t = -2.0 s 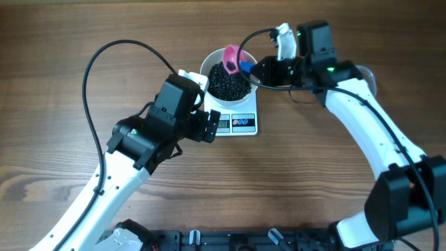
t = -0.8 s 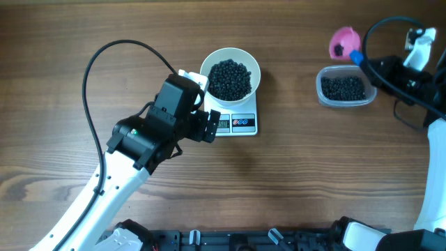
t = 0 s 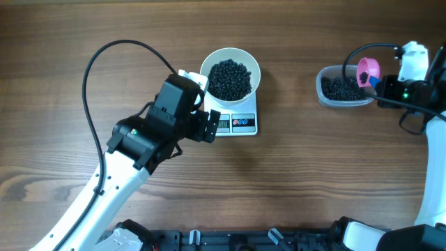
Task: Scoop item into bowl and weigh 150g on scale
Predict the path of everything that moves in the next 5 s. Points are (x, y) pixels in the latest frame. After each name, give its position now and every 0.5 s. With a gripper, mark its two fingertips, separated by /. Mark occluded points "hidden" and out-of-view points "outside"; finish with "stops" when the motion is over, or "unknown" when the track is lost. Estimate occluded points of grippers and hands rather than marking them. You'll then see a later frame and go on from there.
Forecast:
pink scoop with blue handle: (369, 75) (368, 73) (369, 69) (370, 66) (369, 66) (351, 37) (339, 14) (345, 29) (350, 76) (346, 86) (341, 90)
right gripper: (374, 86)/(376, 81) (371, 84)/(373, 79) (370, 81)/(372, 76) (369, 79)/(372, 74) (369, 78)/(372, 73) (357, 55)/(362, 50) (349, 36)/(355, 31) (352, 47)/(358, 42) (354, 85)/(358, 79) (351, 90)/(355, 83) (347, 92)/(357, 75)

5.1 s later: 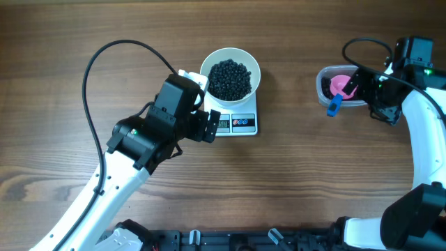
right gripper: (346, 93)/(358, 72) (352, 90)/(366, 67) (358, 95)/(367, 67) (352, 113)/(354, 82) (347, 115)/(355, 87) (341, 109)/(354, 82) (338, 104)/(366, 83) (336, 100)/(383, 86) (325, 109)/(373, 97) (314, 122)/(360, 110) (313, 126)/(358, 116)

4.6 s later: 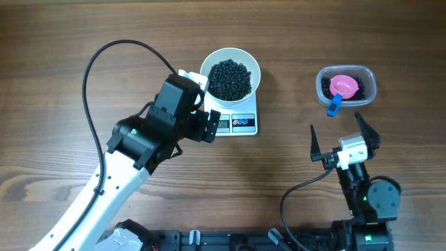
right gripper: (311, 125)/(357, 112) (313, 127)/(358, 117) (315, 129)/(359, 122) stops

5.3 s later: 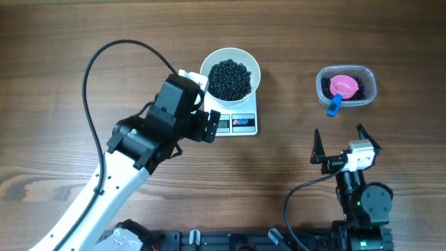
left gripper: (169, 96)/(216, 111) (169, 96)/(216, 111) (169, 96)/(216, 111) (169, 96)/(216, 110) (166, 90)/(213, 102) (147, 69)/(195, 72) (133, 73)/(181, 71) (127, 99)/(174, 99) (123, 117)/(167, 119) (120, 125)/(160, 126) (119, 127)/(157, 129)

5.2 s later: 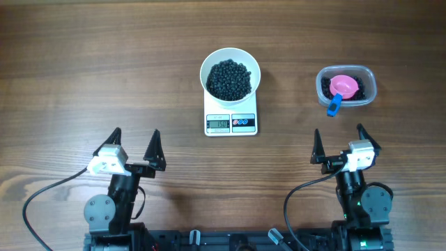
left gripper: (118, 128)/(157, 130) (122, 130)/(159, 131) (120, 131)/(158, 132) (112, 132)/(153, 131) (107, 133)/(148, 130) stops

